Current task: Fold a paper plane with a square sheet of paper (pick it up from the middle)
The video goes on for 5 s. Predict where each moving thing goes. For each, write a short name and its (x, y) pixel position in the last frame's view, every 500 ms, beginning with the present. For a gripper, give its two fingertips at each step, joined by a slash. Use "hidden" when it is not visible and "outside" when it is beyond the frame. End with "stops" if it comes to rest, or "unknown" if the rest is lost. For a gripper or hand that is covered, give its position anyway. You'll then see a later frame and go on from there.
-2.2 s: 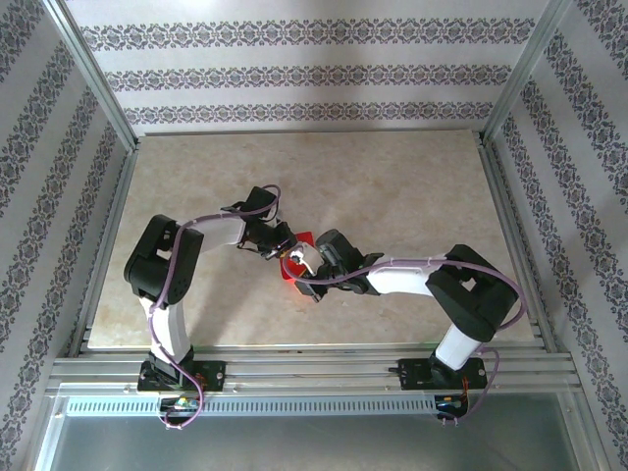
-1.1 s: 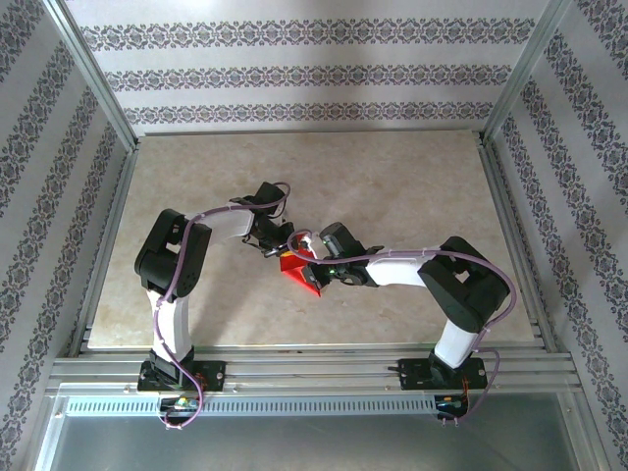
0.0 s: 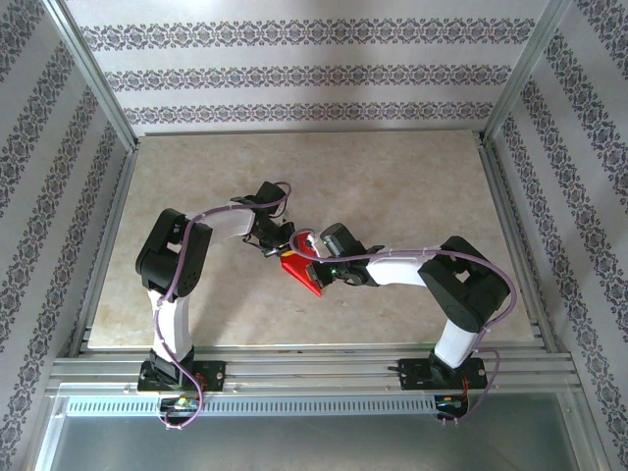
robot's left gripper: (294, 253)/(296, 252) (295, 253)/(296, 252) (295, 251)/(298, 250) (291, 248)/(295, 247) (292, 266)/(295, 264) (302, 267)/(303, 266) (301, 268)/(302, 267) (300, 270)/(300, 269) (300, 270)/(300, 269) (292, 254)/(295, 252) (284, 251)/(287, 250)

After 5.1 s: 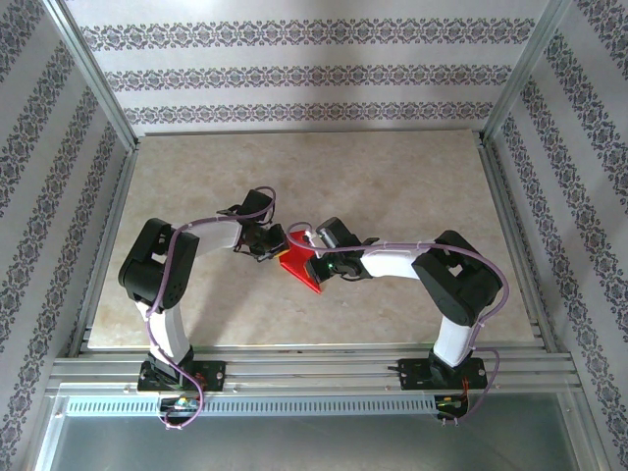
robot's left gripper: (284, 252)/(286, 251) (284, 252)/(285, 251) (285, 251)/(287, 250) (295, 247)/(298, 246) (302, 266)/(303, 265) (299, 272)/(300, 271) stops
robot's right gripper: (310, 269)/(310, 269) (310, 269)/(311, 269) (312, 269)/(313, 269) (310, 269)/(311, 268) (310, 268)/(311, 268) (309, 268)/(310, 268) (309, 269)/(311, 268) (313, 247)/(322, 246) (307, 278)/(308, 278) (308, 282)/(309, 282) (310, 284)/(311, 284)

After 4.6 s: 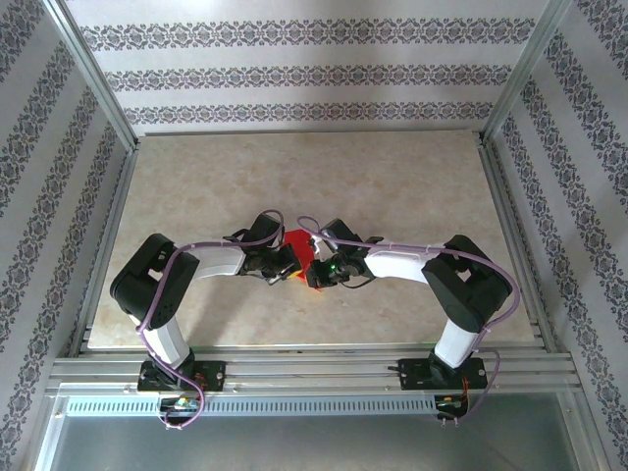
robot's left gripper: (299, 272)/(300, 271) (299, 271)/(300, 271) (300, 271)/(300, 271) (301, 262)/(303, 261) (301, 272)/(302, 271) (293, 268)/(295, 267) (267, 255)/(269, 254) (289, 264)/(291, 263) (292, 270)/(292, 269) stops

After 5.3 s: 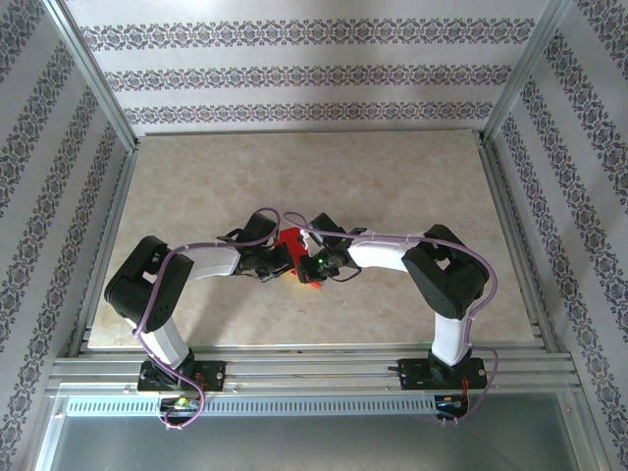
red folded paper sheet: (294, 253) (294, 253) (294, 253) (294, 253) (294, 252) (293, 252) (289, 250) (286, 248) (275, 247) stops
robot's left gripper: (292, 269)/(292, 268) (292, 269)/(292, 269) (292, 268)/(293, 268) (278, 248)/(292, 239) (278, 272)/(288, 263) (287, 264)/(294, 258) (290, 261)/(293, 258) (287, 257)/(289, 256) (273, 256)/(274, 254) (275, 251)/(276, 250) (279, 251)/(280, 250)
robot's right gripper: (301, 278)/(301, 278) (310, 284)/(310, 284) (328, 292)/(328, 292) (321, 259)/(334, 258) (309, 256)/(322, 256) (310, 257)/(322, 256) (313, 255)/(324, 255) (316, 246)/(332, 244) (294, 257)/(306, 245) (286, 273)/(292, 263) (288, 268)/(294, 260)

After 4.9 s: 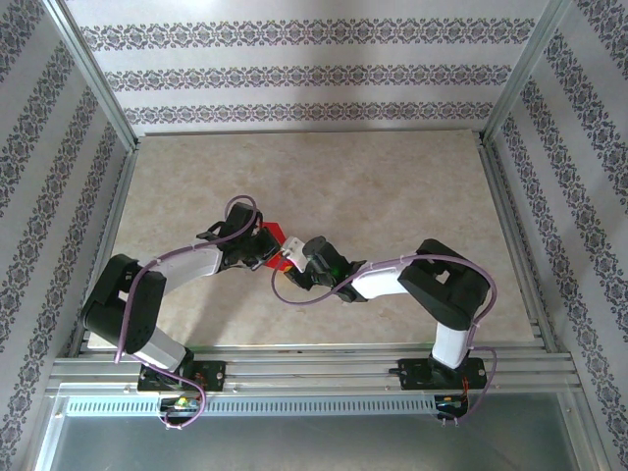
red folded paper sheet: (272, 247) (271, 249) (271, 256) (273, 262) stops
robot's left gripper: (278, 251)/(279, 250) (279, 252)/(281, 251) (266, 244)/(276, 236) (259, 259)/(267, 252) (268, 267)/(275, 261) (271, 271)/(278, 265) (272, 271)/(278, 266) (270, 272)/(278, 266) (270, 269)/(279, 262) (270, 262)/(278, 256) (272, 262)/(277, 259)
robot's right gripper: (288, 269)/(294, 260) (289, 264)/(292, 261) (293, 267)/(295, 266) (292, 273)/(293, 272) (290, 275)/(292, 275) (286, 276)/(287, 276) stops

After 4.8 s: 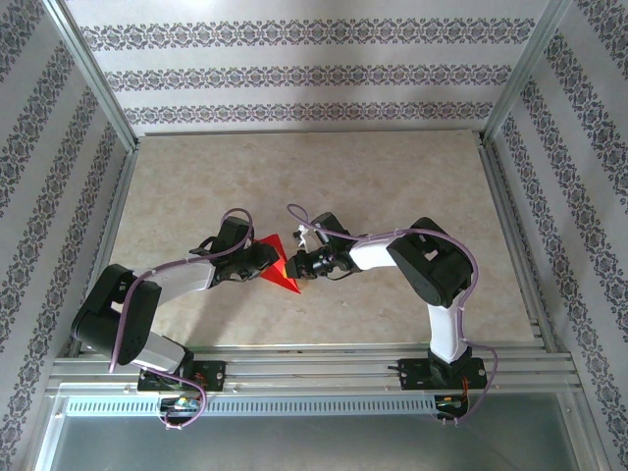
robot's right gripper: (284, 276)/(287, 276) (285, 276)/(287, 276) (285, 275)/(288, 276) (285, 276)/(287, 276) (285, 276)/(288, 276) (284, 275)/(288, 276) (284, 274)/(288, 275) (289, 271)/(294, 272) (291, 272)/(297, 272) (290, 274)/(296, 274) (287, 267)/(294, 266)

